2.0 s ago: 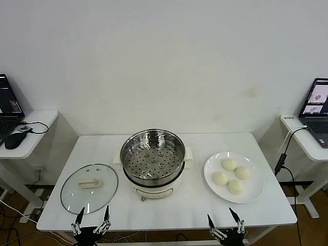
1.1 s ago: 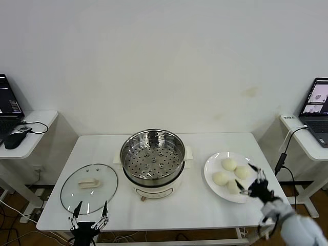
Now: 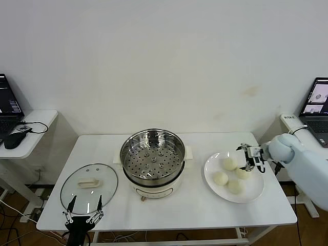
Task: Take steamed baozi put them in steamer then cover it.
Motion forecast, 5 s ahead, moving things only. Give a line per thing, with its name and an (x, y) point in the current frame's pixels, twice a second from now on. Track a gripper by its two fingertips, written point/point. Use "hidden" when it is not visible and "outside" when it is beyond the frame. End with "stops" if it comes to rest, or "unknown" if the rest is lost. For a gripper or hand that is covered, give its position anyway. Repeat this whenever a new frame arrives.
white baozi: (229, 164) (229, 164) (229, 163) (229, 163) (218, 135) (198, 128) (172, 135) (151, 141) stops
robot's left gripper: (75, 196)/(99, 196) (72, 197)/(97, 196) (72, 197)/(97, 196) (71, 196)/(96, 195) (71, 194)/(96, 194) (69, 191)/(94, 191) (68, 190)/(93, 189) (66, 190)/(91, 189) (65, 191)/(91, 189) (65, 188)/(90, 186) (65, 187)/(90, 186)
robot's right gripper: (235, 153)/(238, 170) (231, 155)/(234, 171) (231, 159)/(233, 171) (231, 157)/(234, 168) (219, 125)/(222, 137) (175, 112)/(181, 124) (150, 129)/(160, 139) (147, 138)/(158, 145) (146, 137)/(162, 145) (161, 117)/(174, 132) (210, 132)/(216, 151)

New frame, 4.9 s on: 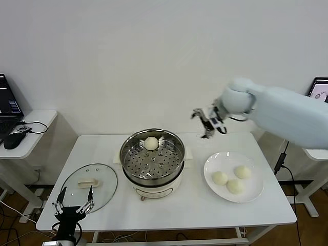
white baozi: (220, 178) (220, 178) (220, 178) (220, 178) (219, 176) (197, 162) (175, 148) (157, 142) (146, 148) (135, 155) (133, 156)
robot's right gripper: (203, 126)/(210, 145) (223, 156)/(229, 174) (224, 169)/(228, 187) (219, 171)/(222, 185) (219, 171)/(221, 182) (213, 143)/(215, 155) (178, 128)/(179, 141) (149, 143)/(149, 156) (136, 149)/(135, 161) (140, 143)/(141, 161) (177, 131)/(183, 149)

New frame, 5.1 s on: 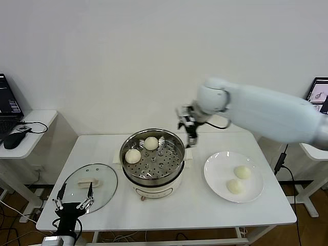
white baozi: (235, 187) (235, 187) (235, 187) (235, 187) (233, 177) (231, 165) (217, 140) (174, 134) (151, 152) (149, 164) (149, 167)
robot's left gripper: (64, 184)/(90, 183) (67, 185)/(92, 184) (66, 187)/(91, 186) (64, 187)/(89, 186) (63, 187)/(88, 186) (62, 186)/(88, 185) (62, 183)/(88, 182) (58, 183)/(84, 182) stops
robot's right gripper: (188, 133)/(194, 152) (227, 158)/(234, 177) (241, 173)/(247, 192) (236, 177)/(242, 195) (234, 181)/(238, 194) (234, 174)/(237, 184) (214, 130)/(217, 141) (163, 130)/(169, 142) (145, 156)/(155, 166) (143, 163)/(155, 170) (141, 160)/(159, 169)

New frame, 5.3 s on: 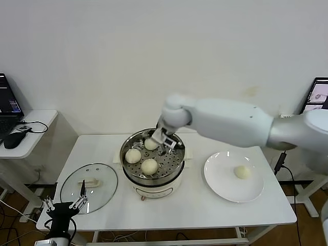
white baozi: (242, 172) (242, 172) (242, 172) (242, 172) (242, 172) (242, 172) (241, 168) (237, 154) (205, 132) (171, 139) (163, 149)
robot's left gripper: (55, 183)/(82, 181) (59, 181)/(86, 179) (63, 183)/(89, 182) (61, 185)/(87, 184) (59, 186)/(85, 185) (58, 186)/(85, 185) (58, 186)/(84, 184) (60, 183)/(86, 182) (61, 181)/(87, 180) (58, 181)/(85, 179) (57, 182)/(84, 180)
robot's right gripper: (146, 141)/(162, 154) (190, 129)/(196, 148) (235, 152)/(238, 170) (246, 160)/(249, 177) (244, 162)/(248, 179) (241, 164)/(245, 179) (242, 166)/(244, 178) (239, 148)/(241, 161) (202, 121)/(204, 136) (168, 136)/(169, 150) (165, 144)/(167, 158)

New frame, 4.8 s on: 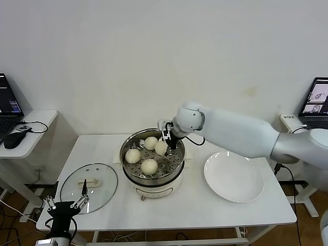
robot's left gripper: (57, 181)/(84, 180) (57, 181)/(84, 180) (57, 182)/(84, 180) (55, 182)/(82, 180) (46, 179)/(70, 186) (66, 188)/(77, 199) (80, 183)/(86, 194) (81, 175)/(87, 187) (79, 170)/(84, 182) (80, 167)/(85, 179) (82, 165)/(87, 177)
robot's right gripper: (164, 142)/(166, 157) (166, 143)/(168, 159) (166, 130)/(165, 148) (183, 116)/(172, 134) (231, 116)/(212, 127) (269, 126)/(245, 133) (284, 134)/(259, 139) (288, 138)/(262, 144) (287, 141)/(262, 147) (286, 143)/(260, 149) (283, 145)/(259, 151)

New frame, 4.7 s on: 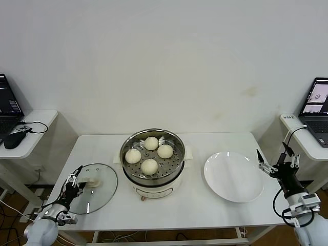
glass lid with cream handle: (89, 189) (88, 188) (88, 187) (87, 186) (77, 180) (60, 169) (85, 153) (115, 149) (136, 148) (143, 150) (150, 151)
robot's left gripper: (81, 166)/(86, 178) (82, 164)/(87, 176) (83, 169)/(85, 174) (83, 170)/(83, 171) (72, 163)/(73, 164) (52, 151)/(53, 152) (73, 132)/(74, 134) (105, 126)/(106, 128) (136, 128)/(136, 130) (150, 129)/(150, 131) (149, 132)/(149, 133)
robot's right gripper: (285, 143)/(260, 149) (283, 146)/(258, 152) (282, 146)/(257, 152) (281, 146)/(257, 153) (279, 145)/(255, 152) (273, 147)/(249, 154) (267, 158)/(244, 164) (270, 165)/(246, 170) (270, 170)/(246, 173) (269, 172)/(245, 175) (266, 174)/(242, 178)

